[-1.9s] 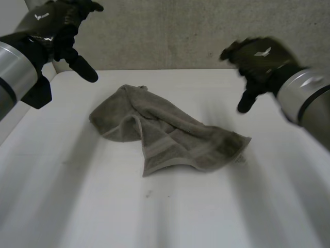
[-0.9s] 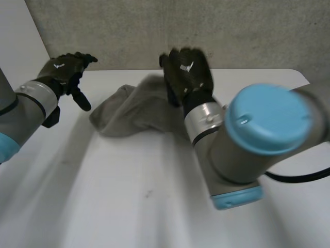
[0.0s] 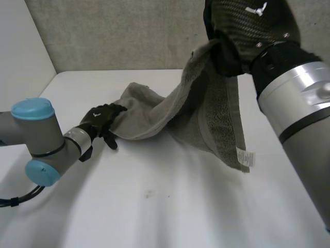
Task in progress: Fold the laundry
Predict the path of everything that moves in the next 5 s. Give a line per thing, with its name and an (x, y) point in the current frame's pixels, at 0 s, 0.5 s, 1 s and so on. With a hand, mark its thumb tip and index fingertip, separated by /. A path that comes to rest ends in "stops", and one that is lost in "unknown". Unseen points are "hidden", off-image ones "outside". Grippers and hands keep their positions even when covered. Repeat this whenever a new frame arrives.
gray towel: (192, 110) (209, 119) (186, 127) (187, 73) (188, 28) (173, 119) (174, 123) (176, 132) (178, 142) (170, 153) (174, 45)
left robot hand: (114, 147)/(125, 109) (116, 126)/(121, 118) (70, 72)/(78, 63) outside (81, 32)/(87, 23) (94, 135)/(99, 129) (90, 129)/(95, 123) (77, 142)/(84, 136) (64, 155)/(72, 149) (84, 147)/(90, 140) (65, 41)/(69, 34)
right robot hand: (218, 52)/(211, 38) (250, 34)/(253, 17) (290, 89)/(284, 78) outside (277, 25)/(273, 16) (248, 139)/(242, 131) (247, 162)/(237, 136) (270, 152)/(262, 135) (293, 143)/(286, 134) (285, 132)/(276, 123) (301, 32)/(296, 25)

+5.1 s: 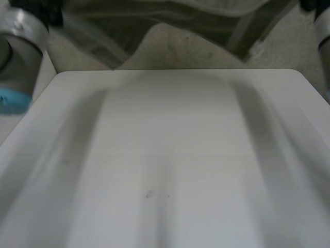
gray towel: (175, 18) (172, 124) (171, 159) (168, 164) (166, 162) (166, 162) (170, 162) (190, 163) (214, 168) (190, 173) (190, 173)
left robot hand: (59, 16)/(62, 8) (81, 155)/(88, 149) (93, 162)/(99, 155) (94, 147)/(98, 139) (83, 150)/(97, 125) (78, 150)/(95, 105) (82, 150)/(95, 100) (82, 151)/(96, 102) (80, 145)/(93, 95) (80, 147)/(94, 96) (120, 140)/(139, 84)
right robot hand: (306, 7)/(302, 1) (290, 131)/(280, 121) (276, 138)/(267, 129) (261, 125)/(255, 116) (259, 121)/(250, 95) (272, 141)/(256, 105) (292, 163)/(279, 141) (323, 157)/(317, 146) (267, 110)/(259, 93) (148, 207)/(133, 195) (199, 189)/(176, 151)

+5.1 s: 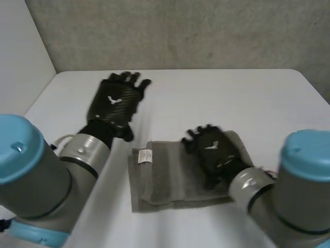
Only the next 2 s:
gray towel: (190, 173) (180, 174) (170, 176) (164, 177) (165, 177)
left robot hand: (128, 138)/(148, 82) (122, 144)/(138, 89) (115, 151)/(128, 97) (122, 159)/(132, 105) (140, 165)/(147, 111)
right robot hand: (209, 186)/(185, 142) (181, 194)/(159, 161) (152, 201)/(134, 179) (158, 194)/(141, 164) (192, 176)/(175, 124)

